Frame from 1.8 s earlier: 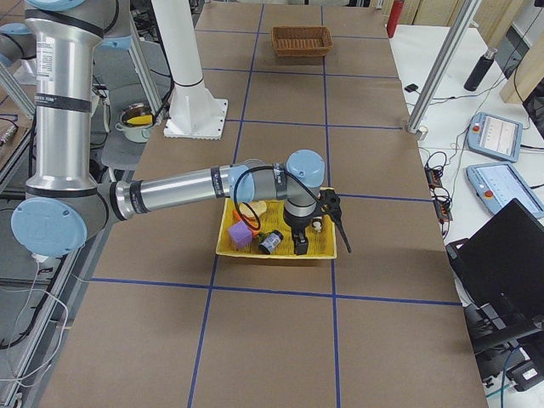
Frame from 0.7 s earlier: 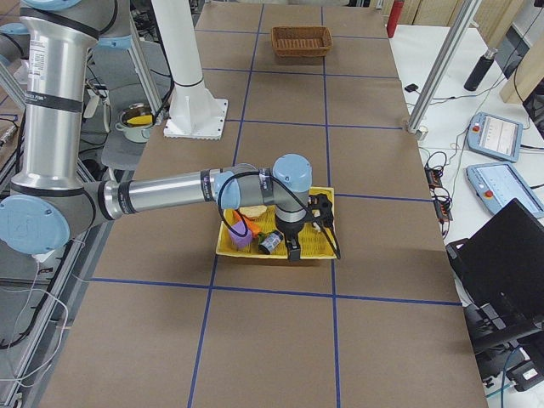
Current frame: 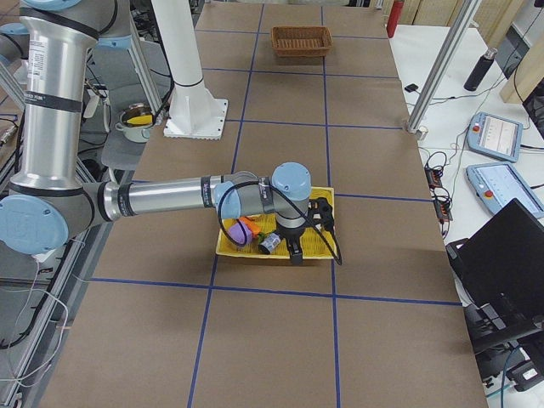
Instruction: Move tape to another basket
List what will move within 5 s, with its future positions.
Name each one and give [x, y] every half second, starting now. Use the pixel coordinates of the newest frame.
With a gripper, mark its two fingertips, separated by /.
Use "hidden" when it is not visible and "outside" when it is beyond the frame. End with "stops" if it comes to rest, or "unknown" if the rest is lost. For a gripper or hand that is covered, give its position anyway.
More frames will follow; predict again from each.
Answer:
yellow tape roll: hidden hidden hidden [290, 218] [290, 218] [290, 218] [294, 209] [300, 197] [303, 179] [296, 144] [288, 108]
robot's right gripper: [286, 233]/[293, 260] [287, 232]/[295, 258] [283, 222]/[297, 243] [291, 215]/[305, 234] [294, 212]/[307, 231] [294, 212]/[307, 230] [297, 219]/[300, 223] [296, 202]/[298, 206] [301, 177]/[302, 182] [295, 153]/[296, 159] [286, 117]/[286, 123]

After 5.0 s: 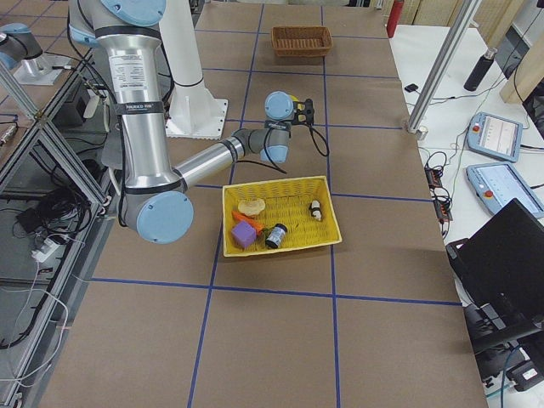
yellow tape roll: [288, 107] [283, 87] [278, 67] [275, 54] [275, 48] [274, 44] [274, 42] stops
robot's left gripper: outside [318, 11]/[322, 10] [309, 29]/[313, 22] [294, 36]/[299, 23] [282, 36]/[288, 18] [276, 37]/[282, 18] [272, 34]/[279, 15] [272, 34]/[279, 15] [272, 34]/[279, 17] [272, 32]/[277, 20] [273, 29]/[275, 24]
robot's right gripper: [285, 116]/[286, 121] [278, 90]/[278, 95] [274, 76]/[274, 81] [274, 64]/[274, 69] [273, 60]/[272, 65] [272, 51]/[271, 56] [273, 53]/[272, 58] [273, 50]/[271, 55] stops

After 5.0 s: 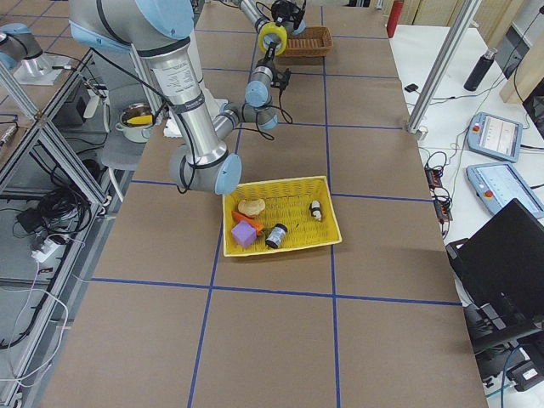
yellow tape roll: [273, 39] [276, 37] [279, 35] [290, 35] [302, 35] [314, 31] [322, 18] [323, 15] [324, 14] [321, 17] [312, 26]
robot's left gripper: [273, 29]/[275, 24] [273, 28]/[274, 23] [284, 25]/[286, 20] [296, 27]/[297, 22] [305, 32]/[306, 29] [314, 27]/[315, 25] [321, 18]/[321, 16] [323, 13]/[324, 12] [324, 11]/[325, 11] [320, 20]/[321, 21] [312, 32]/[313, 33]
robot's right gripper: [272, 46]/[269, 57] [274, 46]/[268, 65] [277, 60]/[275, 80] [295, 74]/[295, 96] [306, 102]/[308, 125] [316, 129]/[317, 153] [325, 157]/[326, 182] [330, 186]/[334, 210] [325, 197]/[333, 220] [313, 192]/[323, 213] [306, 191]/[316, 211]

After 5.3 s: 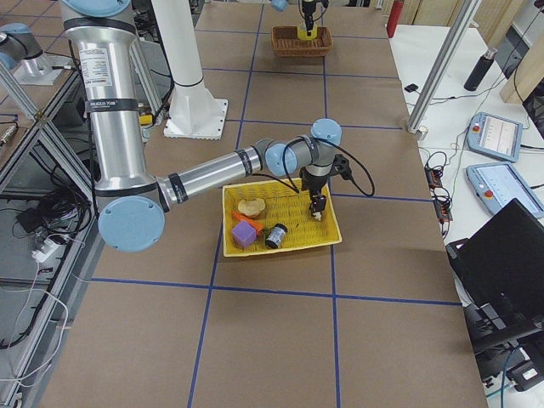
robot's left gripper: [305, 35]/[306, 36] [302, 37]/[303, 39] [302, 38]/[303, 40] [302, 33]/[304, 40] [306, 21]/[305, 28] [307, 15]/[304, 22] [309, 5]/[306, 13] outside/[308, 6] [307, 2]/[307, 8] stops
robot's right gripper: [303, 191]/[313, 211] [303, 191]/[312, 211] [302, 192]/[311, 213] [298, 196]/[306, 217] [288, 208]/[294, 232] [284, 224]/[287, 251] [296, 225]/[299, 252] [298, 226]/[301, 253] [296, 230]/[297, 256] stops

